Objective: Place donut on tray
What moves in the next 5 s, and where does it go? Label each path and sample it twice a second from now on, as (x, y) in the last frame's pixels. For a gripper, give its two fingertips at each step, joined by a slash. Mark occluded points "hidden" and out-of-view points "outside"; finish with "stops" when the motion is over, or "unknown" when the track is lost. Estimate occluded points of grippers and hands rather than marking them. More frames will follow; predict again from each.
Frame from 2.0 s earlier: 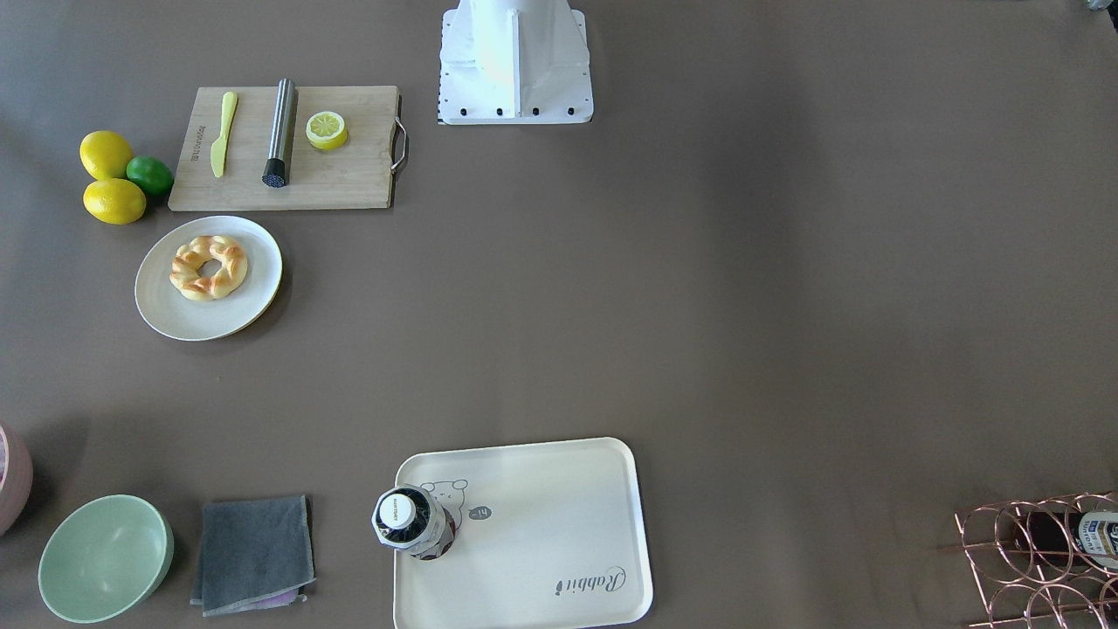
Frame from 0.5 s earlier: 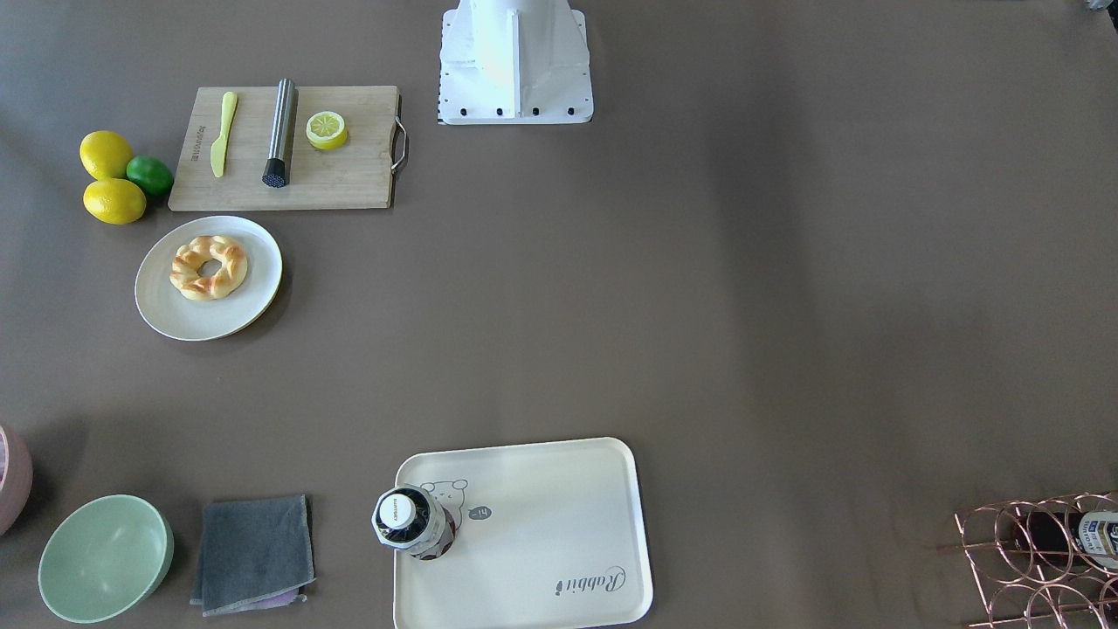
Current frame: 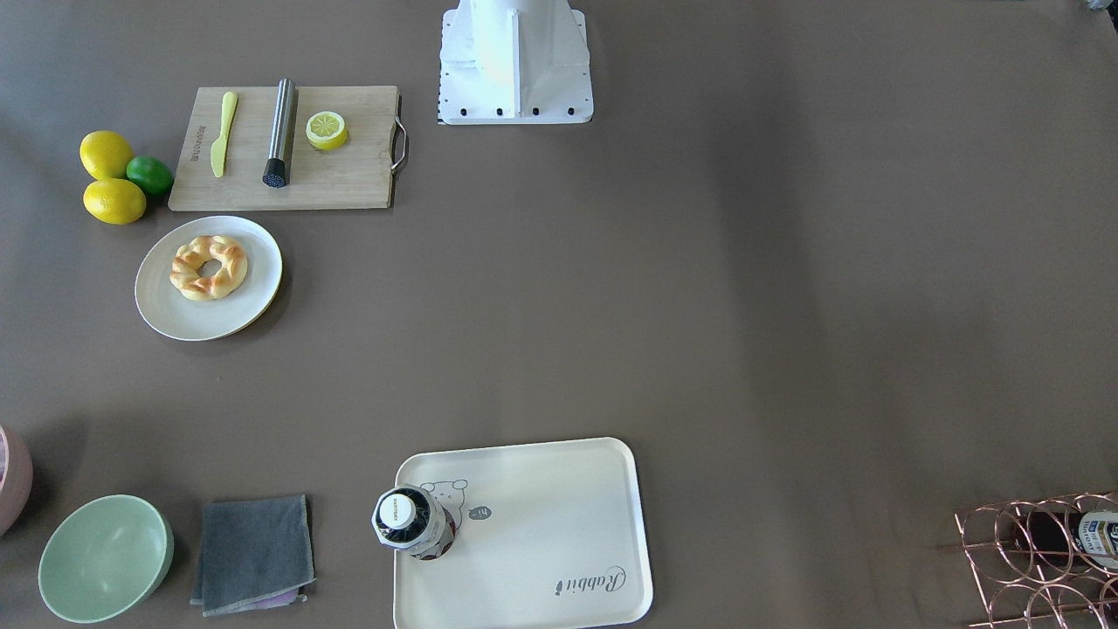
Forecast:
white round plate: (208, 278) (208, 278) (208, 278) (208, 278) (208, 278) (207, 283) (203, 295) (232, 296) (283, 288) (420, 256) (503, 234)
golden twisted donut: (208, 267) (208, 267) (208, 267) (208, 267) (208, 267) (208, 269) (209, 273) (241, 276) (292, 274) (423, 240) (503, 216)
robot's left gripper: outside outside outside outside outside outside outside outside outside outside/(1109, 168) (1068, 234)/(1001, 213)
robot's right gripper: outside outside outside outside (128, 271)/(76, 271) (156, 294)/(114, 296) (152, 300)/(129, 301) (150, 296)/(148, 296) (205, 292)/(203, 293) (312, 280)/(310, 280) (446, 218)/(444, 219)

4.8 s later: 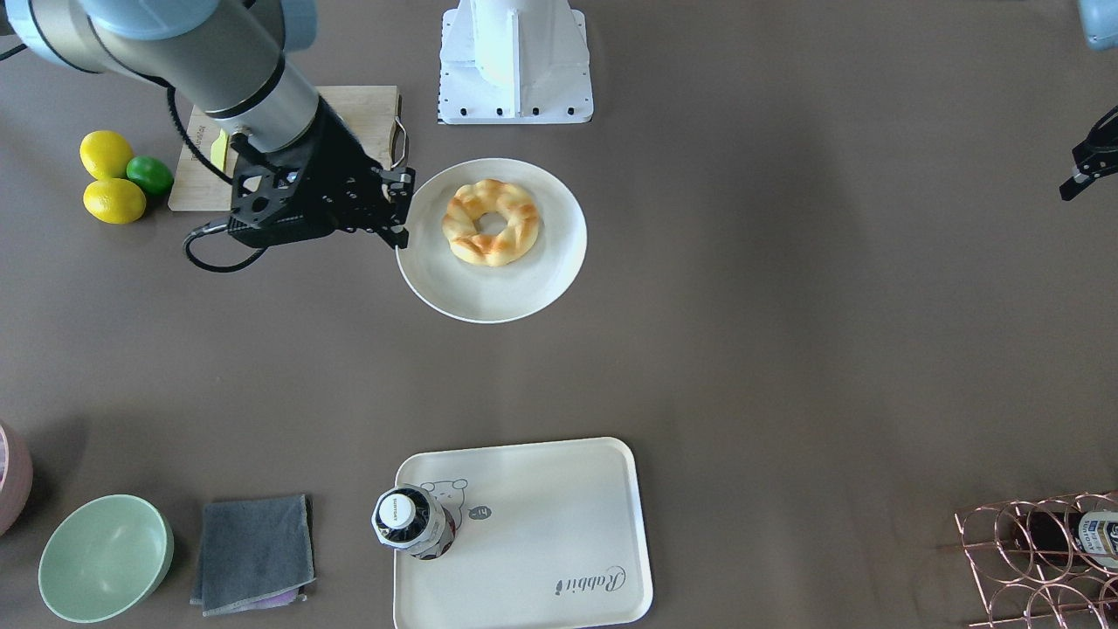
white round plate: (491, 239) (517, 227) (542, 215) (561, 206) (562, 206) (563, 202) (564, 199) (562, 203) (566, 246) (580, 350) (617, 484)
golden twisted donut: (491, 222) (517, 210) (542, 197) (561, 189) (562, 189) (563, 185) (563, 183) (559, 188) (561, 229) (572, 330) (604, 462)
robot's left gripper: outside/(1068, 196) (979, 239)/(916, 218) (783, 219)/(723, 199) (703, 214)/(646, 195) (677, 210)/(628, 196) (653, 206)/(628, 200) (645, 202)/(629, 197) (633, 198)/(630, 197) (633, 215)/(630, 214) (645, 314)/(642, 314) (689, 456)/(685, 458)
robot's right gripper: (396, 246)/(394, 247) (467, 209)/(464, 209) (475, 205)/(472, 205) (475, 205)/(473, 205) (477, 203)/(474, 203) (478, 196)/(476, 196) (480, 193)/(477, 194) (489, 188)/(479, 188) (500, 188)/(430, 191) (431, 226)/(356, 225) (293, 271)/(216, 273)

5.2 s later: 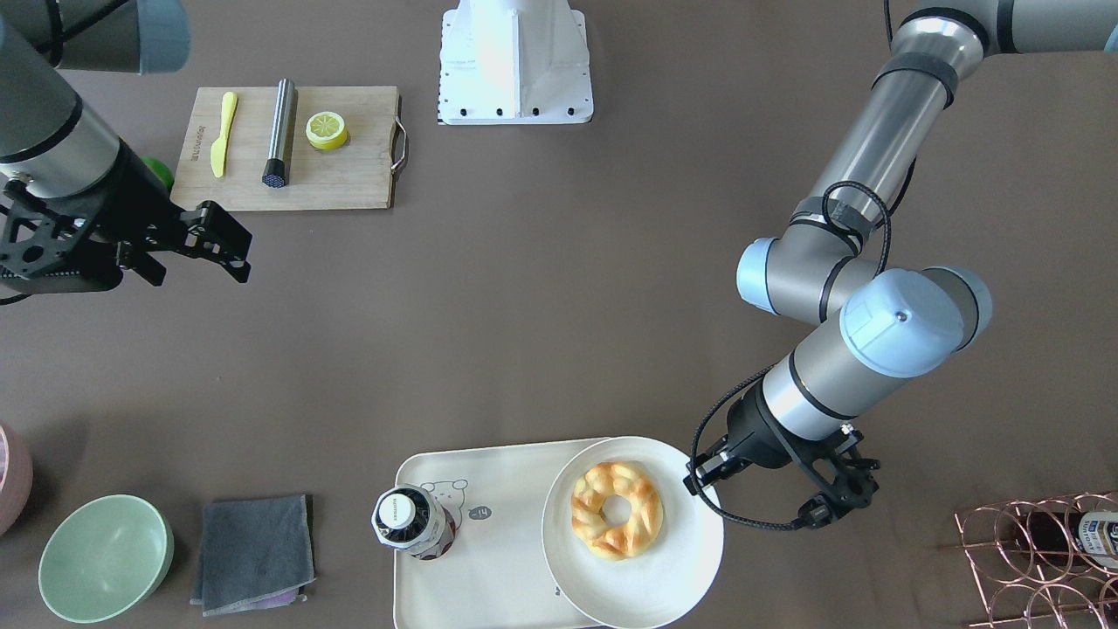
white round plate: (632, 533) (593, 548) (573, 551) (566, 548) (558, 544) stops
golden twisted donut: (617, 510) (576, 533) (556, 539) (548, 534) (540, 530) stops
robot's left gripper: (692, 488)/(689, 490) (647, 511)/(644, 513) (612, 497)/(610, 499) (610, 491)/(606, 494) (625, 475)/(599, 494) (718, 416)/(683, 429) (936, 340)/(874, 336) outside/(1080, 255) outside outside outside
robot's right gripper: (240, 275)/(162, 278) (152, 266)/(73, 269) (130, 262)/(51, 264) (126, 259)/(47, 261) (126, 262)/(47, 263) (114, 266)/(32, 269) (37, 274)/outside outside outside outside outside

